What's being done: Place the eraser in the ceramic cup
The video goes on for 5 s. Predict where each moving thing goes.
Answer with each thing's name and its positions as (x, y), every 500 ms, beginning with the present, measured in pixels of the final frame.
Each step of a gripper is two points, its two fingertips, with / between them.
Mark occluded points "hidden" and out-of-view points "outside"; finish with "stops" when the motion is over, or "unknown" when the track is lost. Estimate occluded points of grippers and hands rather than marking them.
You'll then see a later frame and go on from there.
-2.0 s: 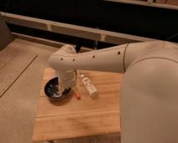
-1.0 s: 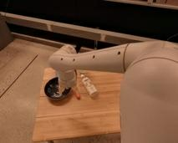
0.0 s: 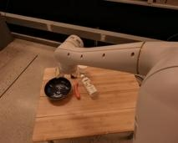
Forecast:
robot's right gripper: (59, 77)/(76, 75) (60, 76)/(76, 73) (57, 69)/(72, 65) (59, 66)/(74, 63) (61, 68)/(75, 64) (60, 68)/(72, 63) (59, 66)/(72, 62) (62, 66)/(74, 64) (65, 67)/(77, 65) (66, 68)/(78, 66) (65, 70)/(76, 69)

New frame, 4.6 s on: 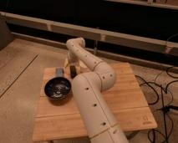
black eraser: (73, 72) (73, 72) (73, 72) (73, 71) (71, 67) (69, 59) (69, 58) (75, 57) (76, 56) (78, 55) (81, 56)
robot's right gripper: (66, 68)/(78, 67) (65, 71)/(76, 69) (67, 74)/(78, 72) (70, 74)/(75, 73) (71, 68)/(72, 68) (70, 59)/(70, 59) (72, 59)/(73, 59) (81, 60)/(81, 60) (79, 57)/(80, 56) (78, 55)/(79, 55) (83, 57)/(83, 57)

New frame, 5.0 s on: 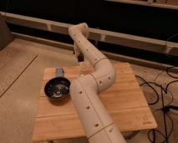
black eraser: (81, 56) (82, 56) (82, 56) (81, 57) (81, 57) (85, 57) (84, 56) (81, 56) (79, 57) (81, 56) (81, 57)
robot's right gripper: (83, 57)/(83, 57) (83, 57)/(84, 57) (83, 57)/(84, 57) (82, 58)/(83, 58) (83, 58)/(84, 58) (88, 58)/(89, 57) (84, 56)/(85, 56) (79, 56)/(80, 56) (82, 57)/(83, 57) (84, 57)/(85, 57) (84, 57)/(85, 57)

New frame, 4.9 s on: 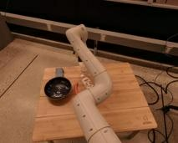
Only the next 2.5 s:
black eraser: (81, 57) (81, 57) (83, 58) (86, 59) (84, 59) (82, 60)
robot's right gripper: (84, 57)/(85, 57) (84, 57)/(85, 57) (87, 59)/(88, 59) (88, 59)/(89, 59) (85, 59)/(86, 59) (84, 60)/(85, 60)

